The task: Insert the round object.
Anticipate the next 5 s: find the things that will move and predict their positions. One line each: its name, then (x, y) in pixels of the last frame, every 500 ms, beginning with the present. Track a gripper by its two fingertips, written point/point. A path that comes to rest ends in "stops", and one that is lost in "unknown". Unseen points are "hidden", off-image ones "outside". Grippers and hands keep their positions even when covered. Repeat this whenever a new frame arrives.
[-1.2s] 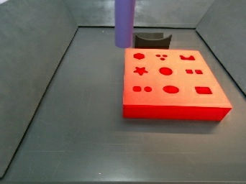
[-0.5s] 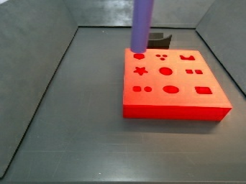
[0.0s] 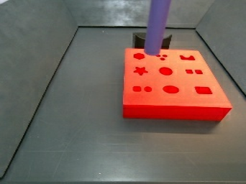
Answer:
purple cylinder peg: (157, 25) (167, 24) (176, 28) (177, 30) (177, 35) (176, 41) (177, 46) (171, 51) (170, 55) (169, 56) (168, 57)
gripper: outside outside (192, 2)/(173, 3) (194, 11)/(176, 12) (188, 22)/(171, 22) (189, 26)/(172, 26) (189, 31)/(172, 31) (184, 36)/(168, 35) (180, 47)/(164, 46) stops

